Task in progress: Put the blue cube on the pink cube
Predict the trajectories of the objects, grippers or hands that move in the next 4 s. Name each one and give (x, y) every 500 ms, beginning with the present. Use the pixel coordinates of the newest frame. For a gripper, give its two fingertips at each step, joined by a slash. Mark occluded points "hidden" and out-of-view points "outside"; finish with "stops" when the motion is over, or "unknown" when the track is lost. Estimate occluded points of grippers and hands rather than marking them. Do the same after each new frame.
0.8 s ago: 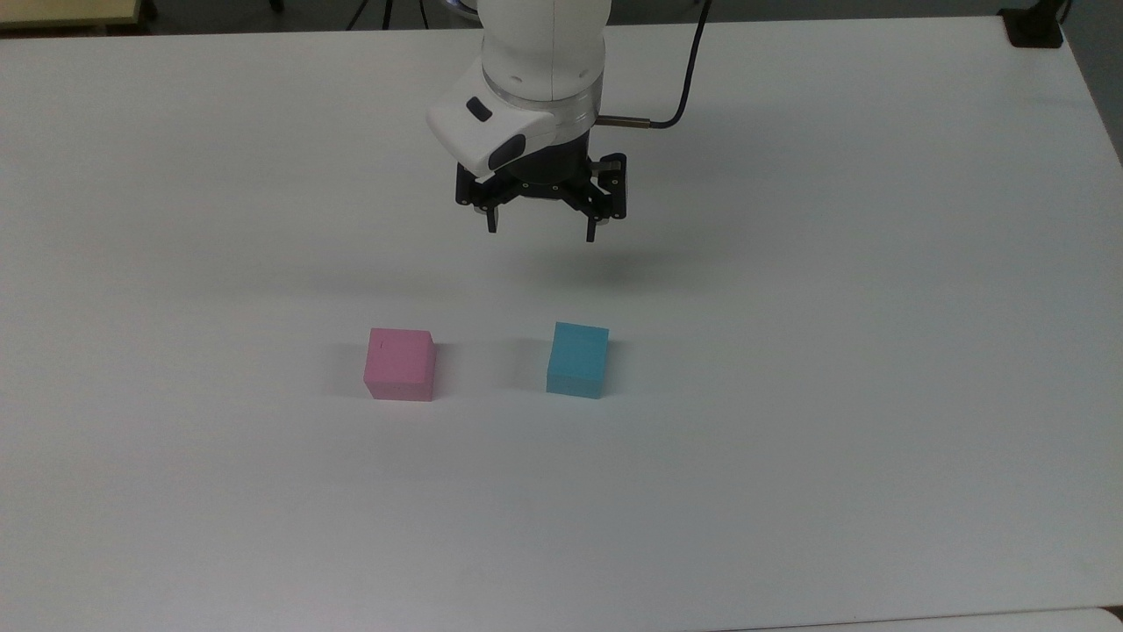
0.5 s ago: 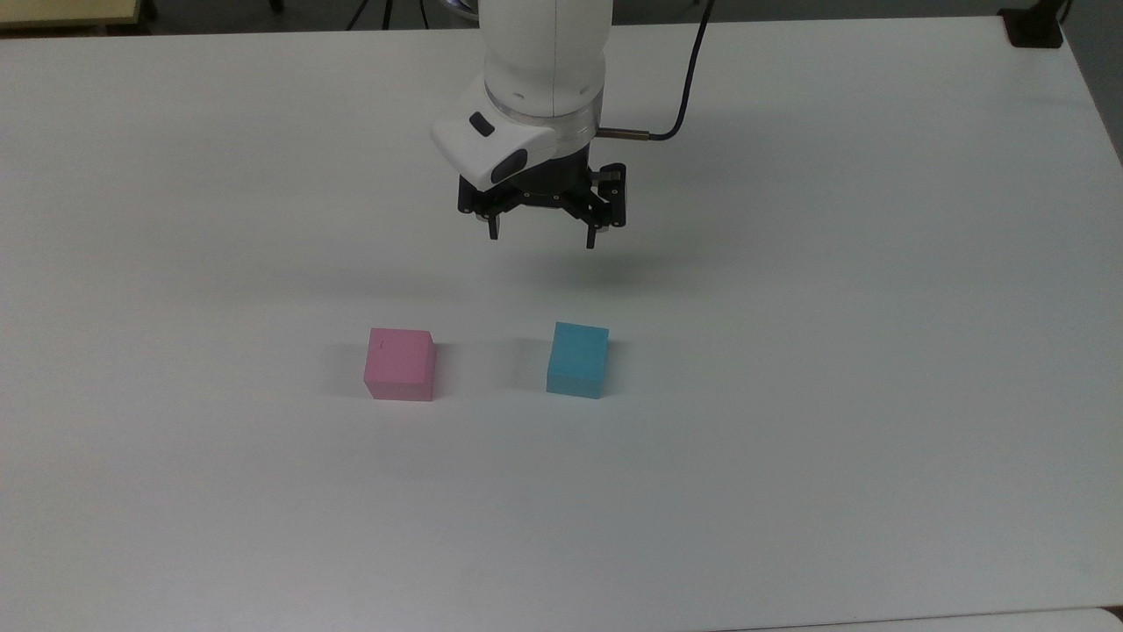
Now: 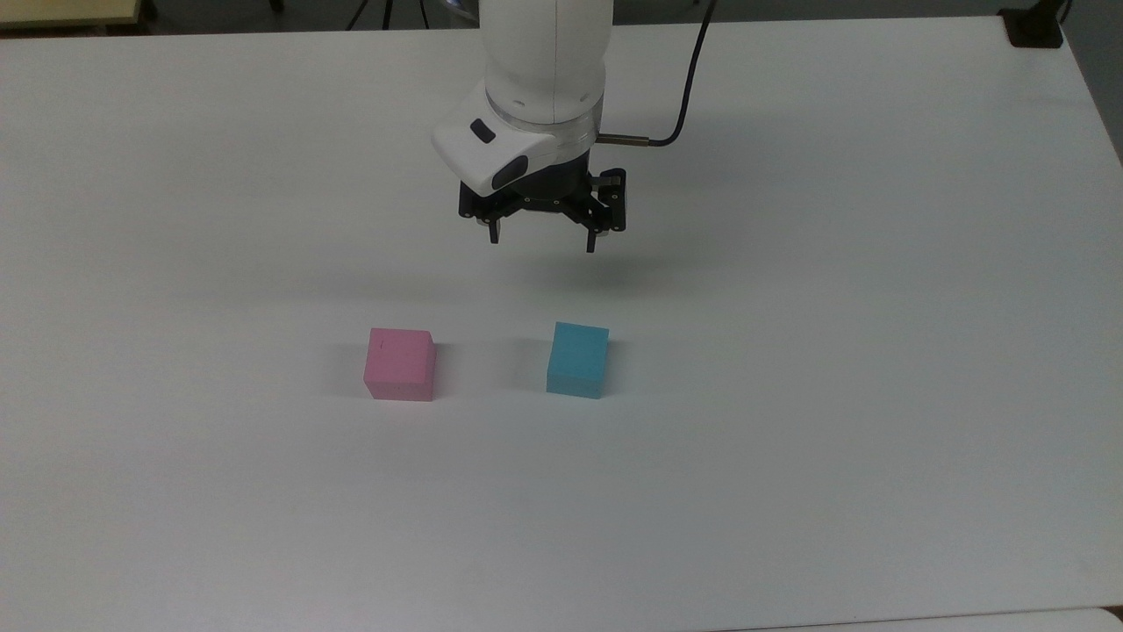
blue cube: (577, 360) (577, 360) (577, 360) (577, 360) (554, 353) (480, 335) (403, 328) (390, 348) (391, 346)
gripper: (499, 235)/(586, 243) (504, 271)/(591, 279) (528, 319)/(609, 324) (545, 339)/(618, 349) (552, 355)/(600, 363) (452, 321)/(505, 322) (381, 321)/(433, 323) (358, 334)/(424, 339) (343, 329)/(429, 335)

